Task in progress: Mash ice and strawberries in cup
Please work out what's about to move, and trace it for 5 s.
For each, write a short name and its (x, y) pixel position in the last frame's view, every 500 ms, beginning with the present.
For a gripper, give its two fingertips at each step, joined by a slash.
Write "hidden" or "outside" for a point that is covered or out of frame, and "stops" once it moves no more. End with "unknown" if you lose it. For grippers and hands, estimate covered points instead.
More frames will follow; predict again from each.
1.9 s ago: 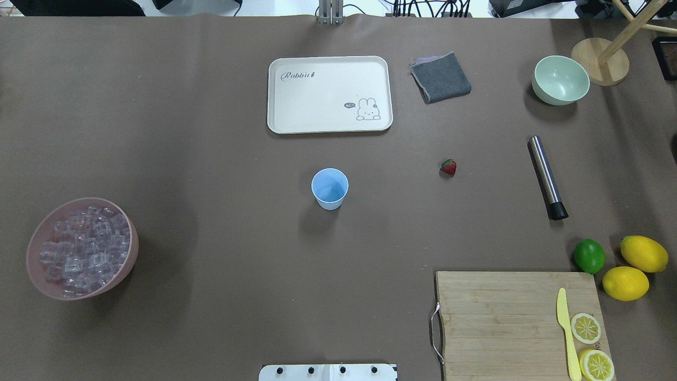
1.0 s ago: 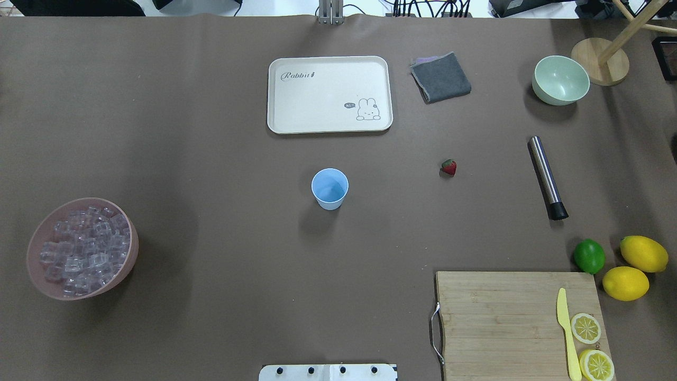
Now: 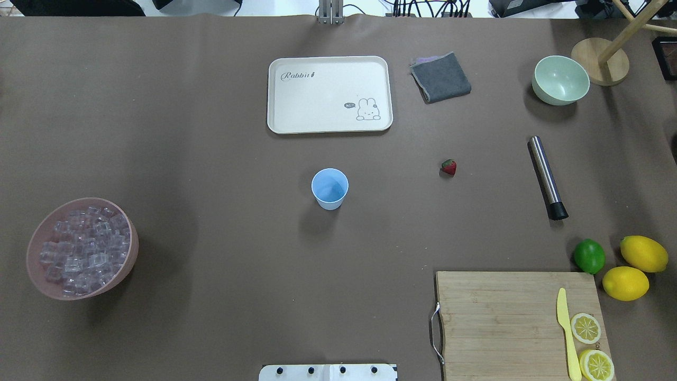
robot's left gripper: outside outside outside outside outside/(1, 156) (34, 189)/(73, 200) (75, 214)/(108, 228) (89, 225)/(118, 238) (90, 227)/(117, 240) (92, 236)/(119, 249) (86, 243)/(113, 256)

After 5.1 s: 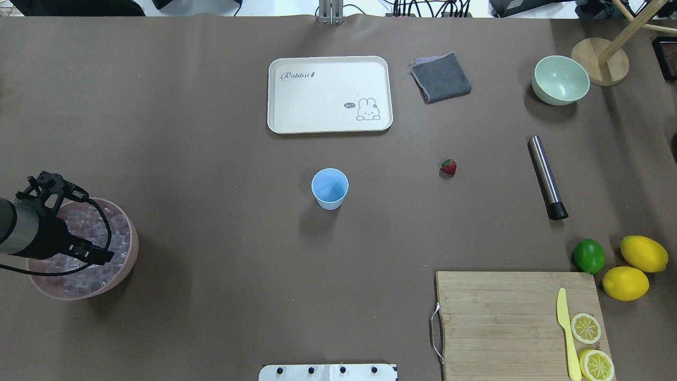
clear ice cube: (97, 260) (97, 260) (96, 261) (94, 261) (90, 248) (114, 206) (193, 165) (278, 164) (326, 176) (333, 182) (333, 188)
robot's left gripper: (86, 244)/(112, 257) (88, 248)/(113, 261) (91, 251)/(110, 260) (90, 255)/(102, 261) (82, 242)/(94, 247) (98, 200)/(110, 205) (191, 153)/(203, 156) (279, 160)/(292, 161) (319, 169)/(332, 170) (323, 172)/(336, 173) (326, 179)/(339, 181)

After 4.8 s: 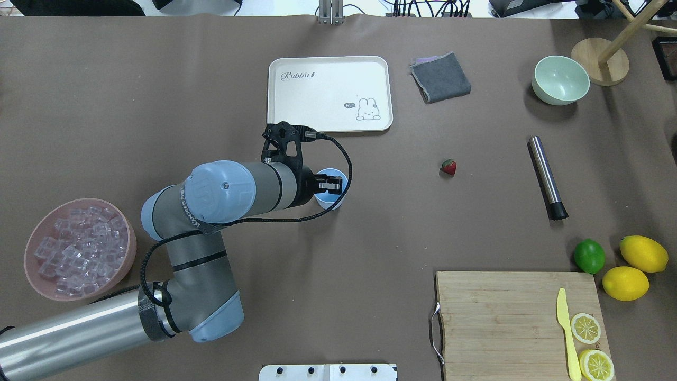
robot's left gripper: (326, 179)/(339, 180) (312, 175)/(345, 179) (262, 157)/(302, 161) (139, 157)/(185, 165) (43, 199)/(94, 206) (37, 219)/(89, 221) (53, 237)/(103, 236) (50, 244)/(99, 243) (51, 250)/(99, 250) (52, 256)/(94, 257) (55, 257)/(94, 258)

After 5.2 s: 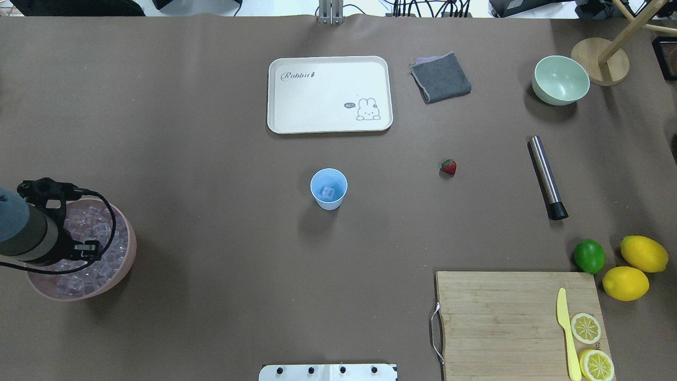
clear ice cube: (90, 248) (90, 248) (88, 246) (74, 227) (74, 198) (176, 159) (266, 133) (317, 159) (339, 181) (340, 187) (337, 188)
robot's left gripper: (56, 257)/(94, 258) (62, 257)/(89, 258) (67, 254)/(81, 255) (51, 234)/(65, 235) (53, 202)/(68, 203) (164, 152)/(178, 152) (254, 141)/(266, 141) (303, 162)/(315, 163) (323, 186)/(335, 186) (323, 187)/(334, 188) (315, 182)/(342, 182)

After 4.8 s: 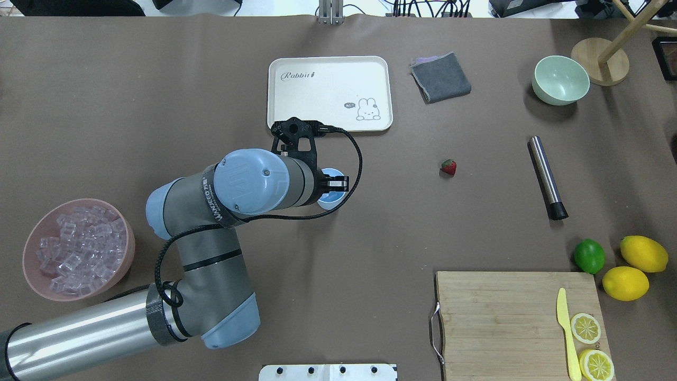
robot's left gripper: (321, 184)/(335, 184) (296, 171)/(337, 171) (213, 148)/(258, 156) (113, 169)/(161, 185) (66, 205)/(110, 221) (54, 218)/(97, 233) (51, 223)/(92, 237) (48, 231)/(88, 245) (54, 241)/(92, 256) (60, 249)/(89, 261) (63, 252)/(88, 263)

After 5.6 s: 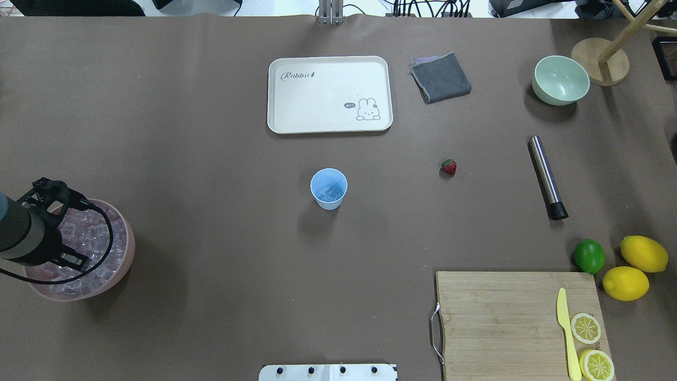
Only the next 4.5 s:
clear ice cube: (79, 265) (79, 265) (81, 265) (78, 259) (73, 229) (172, 173) (259, 163) (308, 183) (334, 193) (338, 190)
robot's left gripper: (60, 255)/(84, 266) (61, 257)/(85, 267) (67, 259)/(81, 265) (69, 256)/(79, 260) (53, 223)/(64, 227) (158, 167)/(168, 168) (255, 161)/(264, 162) (304, 181)/(313, 183) (323, 188)/(332, 189) (326, 186)/(338, 187)

